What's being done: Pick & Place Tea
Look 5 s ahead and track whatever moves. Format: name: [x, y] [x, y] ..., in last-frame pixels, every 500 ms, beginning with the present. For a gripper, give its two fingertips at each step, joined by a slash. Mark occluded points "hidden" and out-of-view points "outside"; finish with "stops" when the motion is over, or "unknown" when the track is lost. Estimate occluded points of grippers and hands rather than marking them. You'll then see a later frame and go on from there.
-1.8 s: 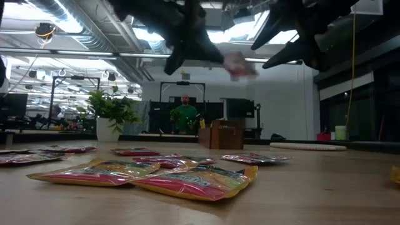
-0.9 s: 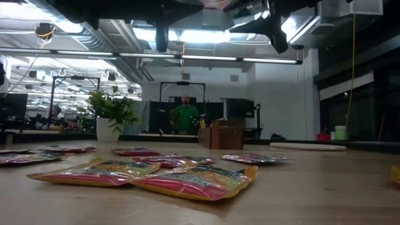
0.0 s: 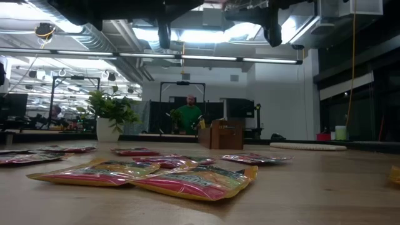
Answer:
red tea packet: hidden hidden hidden hidden hidden hidden [211, 2] [214, 4] [216, 7] [216, 7] [216, 16]
robot's left gripper: [204, 1]/[204, 1] [203, 0]/[203, 0] [203, 0]/outside outside outside outside [210, 3]/outside [211, 6]/outside [217, 19]/outside [217, 14]/outside [217, 9]/[217, 9]
robot's right gripper: outside/[225, 20] outside/[223, 14] outside/[221, 6] outside outside [222, 0]/[222, 0] [227, 7]/[227, 7] [229, 10]/[229, 10] [228, 15]/[228, 15] stops

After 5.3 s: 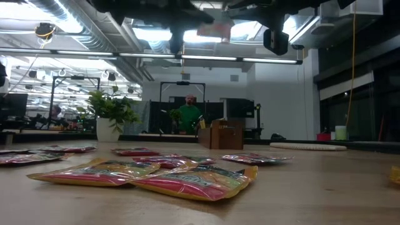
red tea packet: [215, 26] [206, 57] [207, 74] [212, 87] [217, 99] [210, 118] [211, 121] [211, 123] [212, 124] stops
robot's left gripper: [213, 21]/[213, 21] [203, 48]/[203, 48] [203, 64]/[203, 64] [205, 81]/[205, 81] [217, 87]/[217, 87] [209, 107]/[209, 107] [210, 111]/[210, 111] [211, 111]/[211, 111] [213, 113]/[217, 111] [220, 105]/[223, 103] [219, 91]/[219, 90]
robot's right gripper: [228, 11]/[229, 19] [225, 21]/[227, 27] [225, 28]/[227, 34] [225, 28]/[227, 34] [225, 27]/[227, 33] [225, 25]/[227, 31] [229, 31]/[231, 37] [229, 30]/[230, 36] [229, 30]/[230, 36] [229, 28]/[231, 35] [255, 33]/[255, 34]

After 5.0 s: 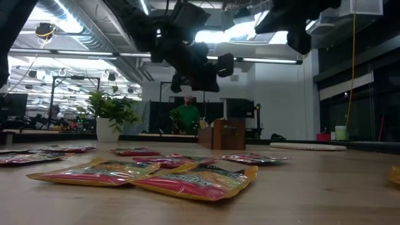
red tea packet: [212, 126] [212, 126] [212, 126] [212, 126] [213, 126] [215, 126] [220, 128] stops
robot's left gripper: [219, 91]/[219, 90] [198, 105]/[198, 105] [196, 122]/[196, 122] [203, 125]/[203, 125] [210, 118]/[210, 118] [215, 118]/[215, 118] [237, 109]/[237, 109] [238, 79]/[238, 79] [212, 65]/[213, 63] [191, 60]/[196, 38] [181, 62]/[187, 32]
robot's right gripper: [255, 33]/[255, 34] [265, 46]/[265, 46] [264, 46]/[265, 47] [263, 47]/[264, 47] [263, 47]/[264, 47] [263, 46]/[264, 47] [261, 44]/[262, 44] stops

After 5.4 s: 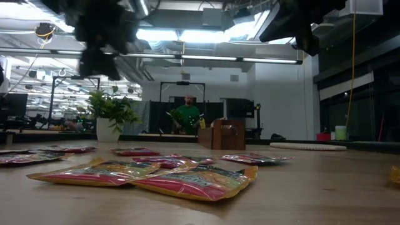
red tea packet: [68, 149] [68, 149] [68, 149] [69, 149] [72, 149] [74, 149] [77, 149] [77, 148] [78, 148] [78, 148] [82, 147]
robot's left gripper: [120, 79]/[125, 55] [76, 93]/[81, 80] [56, 118]/[48, 117] [45, 141]/[33, 150] [46, 148]/[43, 151] [50, 142]/[50, 142] [75, 101]/[74, 100] [86, 115]/[86, 111] [71, 140]/[61, 141] [70, 147]/[59, 152] [64, 152]/[64, 152]

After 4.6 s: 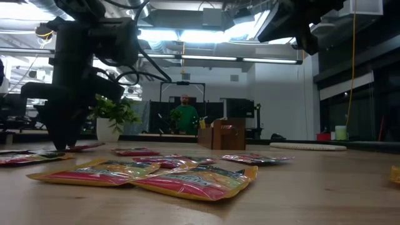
red tea packet: [135, 152] [135, 152] [135, 152] [135, 152] [135, 152] [135, 152] [135, 152] [135, 152] [135, 152] [136, 152] [144, 151]
robot's left gripper: [69, 148]/[59, 152] [66, 150]/[66, 150] [84, 121]/[84, 121] [87, 123]/[86, 122] [77, 128]/[76, 128] [76, 135]/[76, 135] [73, 136]/[73, 136] [103, 135]/[103, 135] [117, 136]/[117, 136] [116, 140]/[116, 140] [117, 156]/[117, 156]

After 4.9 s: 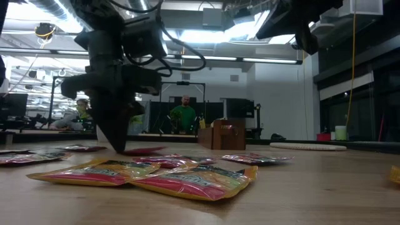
red tea packet: [142, 151] [151, 151] [155, 151] [161, 151] [168, 152] [175, 153] [178, 153] [181, 153] [194, 150] [192, 145] [181, 128]
robot's left gripper: [113, 158]/[113, 158] [124, 155]/[124, 155] [125, 154]/[125, 154] [134, 152]/[134, 152] [150, 147]/[150, 147] [148, 156]/[148, 156] [152, 156]/[152, 156] [158, 153]/[158, 153] [166, 157]/[166, 157] [166, 155]/[166, 155] [182, 71]/[182, 70]
robot's right gripper: [257, 39]/[257, 40] [245, 46]/[247, 49] [198, 87]/[216, 117] [187, 113]/[205, 141] [186, 125]/[205, 152] [186, 125]/[205, 152] [187, 127]/[206, 154] [189, 132]/[209, 157] [193, 137]/[212, 161] [202, 149]/[203, 150] [194, 130]/[194, 131]

